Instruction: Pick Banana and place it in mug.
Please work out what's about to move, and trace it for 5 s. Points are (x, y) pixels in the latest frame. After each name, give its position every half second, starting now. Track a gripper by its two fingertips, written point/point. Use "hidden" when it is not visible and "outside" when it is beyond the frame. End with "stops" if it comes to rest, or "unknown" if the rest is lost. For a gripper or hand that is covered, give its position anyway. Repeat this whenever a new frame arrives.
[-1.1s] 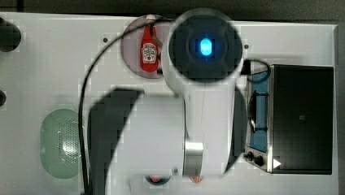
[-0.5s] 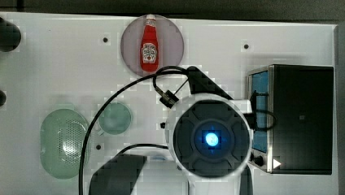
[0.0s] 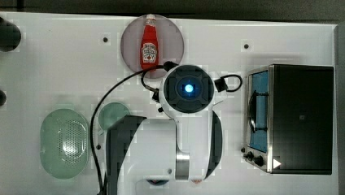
peeled yellow banana: hidden hidden hidden hidden hidden (184, 123) (154, 122) (123, 121) (98, 120) hidden hidden
gripper: (195, 114)/(166, 102) (196, 99)/(171, 101) (189, 108)/(167, 114) (185, 115)/(169, 121) (187, 115)/(179, 117) (193, 107)/(185, 110) (198, 107)/(186, 109) (128, 116)/(116, 117) (92, 123)/(82, 122) (105, 130)/(92, 127) (123, 125)/(100, 116)

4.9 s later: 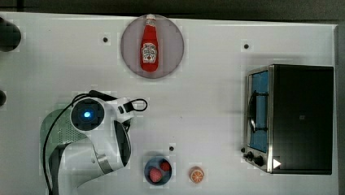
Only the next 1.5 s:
gripper: (122, 126)/(102, 119) (122, 121)/(98, 113) (148, 112)/(118, 94) (229, 133)/(202, 101)

